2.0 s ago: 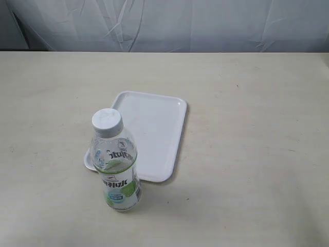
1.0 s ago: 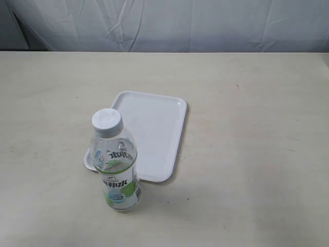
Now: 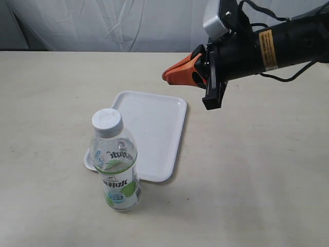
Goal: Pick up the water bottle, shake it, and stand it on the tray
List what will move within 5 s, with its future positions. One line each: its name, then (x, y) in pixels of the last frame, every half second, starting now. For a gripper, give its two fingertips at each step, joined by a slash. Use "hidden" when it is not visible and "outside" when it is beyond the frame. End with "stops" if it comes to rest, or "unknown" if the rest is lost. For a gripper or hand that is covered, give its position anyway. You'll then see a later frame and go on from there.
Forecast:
robot's right gripper: (168, 77)/(168, 77) (158, 62)/(158, 61) (147, 94)/(150, 59) (128, 122)/(131, 84) (126, 149)/(132, 115) (126, 157)/(132, 125) (125, 167)/(125, 133) (126, 153)/(136, 121) (121, 161)/(130, 124) (102, 184)/(112, 134) (98, 189)/(113, 140)

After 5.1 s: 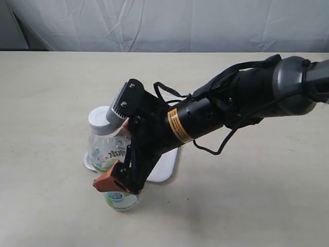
clear water bottle: (114, 160) (111, 139) (144, 97) (145, 68) (142, 51) (151, 69) (149, 47) (151, 63) (159, 43) (150, 85) (147, 90)
robot's right gripper: (97, 188)/(113, 141) (96, 158)/(112, 127) (130, 75)/(158, 52) (122, 16)/outside outside (136, 104)/(164, 83) (121, 11)/outside (125, 77)/(155, 54) (128, 109)/(156, 87) (151, 88)/(181, 73) (160, 85)/(191, 73)

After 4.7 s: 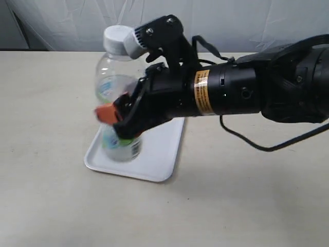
clear water bottle: (119, 95) (166, 86) (148, 90) (119, 94) (128, 94) (136, 100) (135, 105) stops
robot's right gripper: (98, 115)/(126, 91) (91, 114)/(120, 92) (125, 101)/(155, 86) (162, 95)/(193, 82) (145, 99)/(172, 82) (118, 112)/(142, 94) (109, 105)/(146, 80) outside outside outside outside

